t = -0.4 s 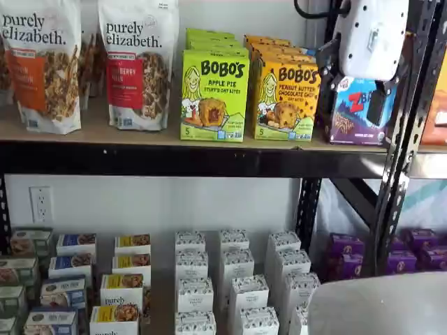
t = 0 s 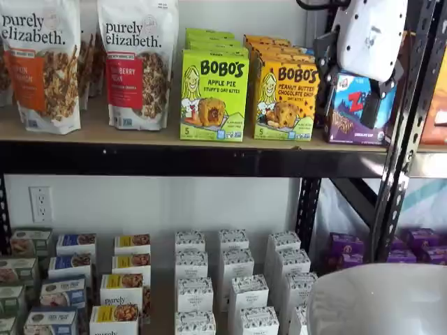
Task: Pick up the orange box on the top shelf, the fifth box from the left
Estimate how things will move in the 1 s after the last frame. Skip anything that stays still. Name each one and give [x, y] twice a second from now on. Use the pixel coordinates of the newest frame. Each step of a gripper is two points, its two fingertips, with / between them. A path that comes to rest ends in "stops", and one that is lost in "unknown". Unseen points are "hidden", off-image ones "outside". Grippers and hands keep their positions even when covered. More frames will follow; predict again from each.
robot gripper: [319, 120]/[367, 126] [307, 107]/[350, 115] [295, 96]/[337, 100]

